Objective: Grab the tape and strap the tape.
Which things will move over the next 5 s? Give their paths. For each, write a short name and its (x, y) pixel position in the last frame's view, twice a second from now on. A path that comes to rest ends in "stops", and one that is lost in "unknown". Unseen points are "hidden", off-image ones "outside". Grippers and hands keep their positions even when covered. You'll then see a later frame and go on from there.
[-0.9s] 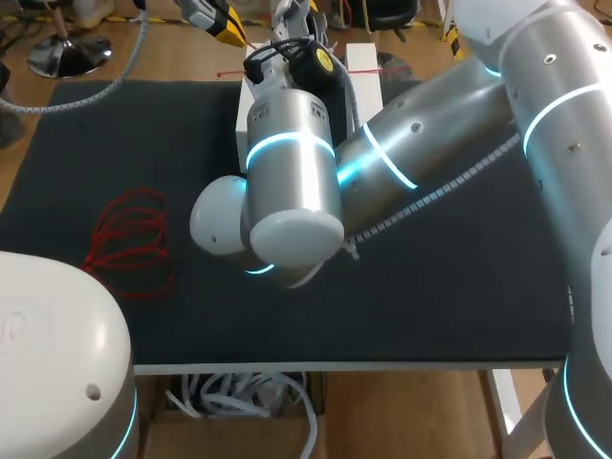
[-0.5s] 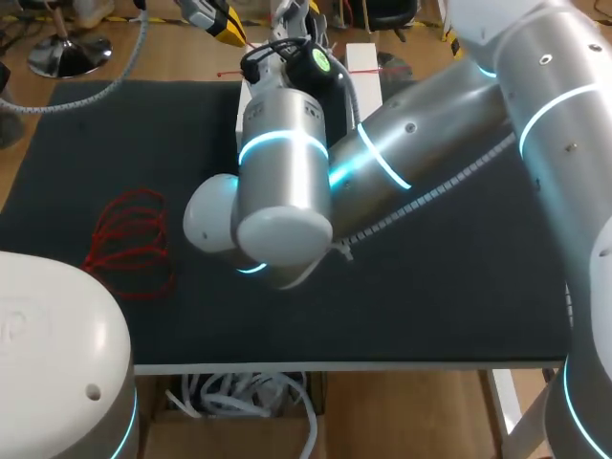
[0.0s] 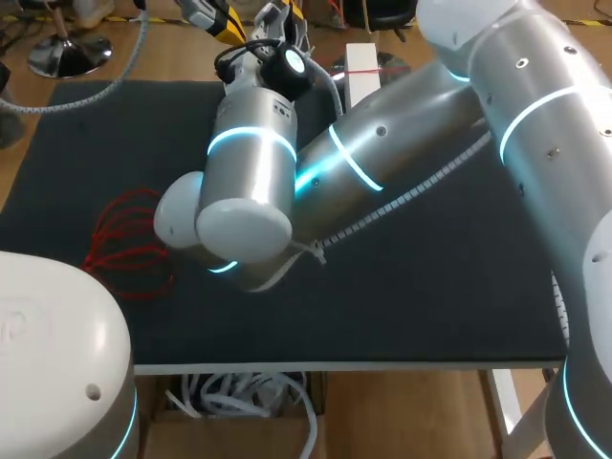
red wire coil: (295, 31) (292, 33) (290, 36) (288, 39) (286, 41) (284, 43) (285, 44) (286, 46) (286, 47) (254, 87) (222, 127)
robot's left gripper: (239, 35) (239, 35) (239, 35) (239, 35) (239, 35) (238, 35) (238, 35) (239, 35) (239, 35) (239, 35) (194, 73)
robot's right gripper: (286, 2) (277, 5) (271, 9) (267, 12) (261, 18) (256, 22) (254, 23) (261, 20) (293, 15) (324, 5) (325, 4)

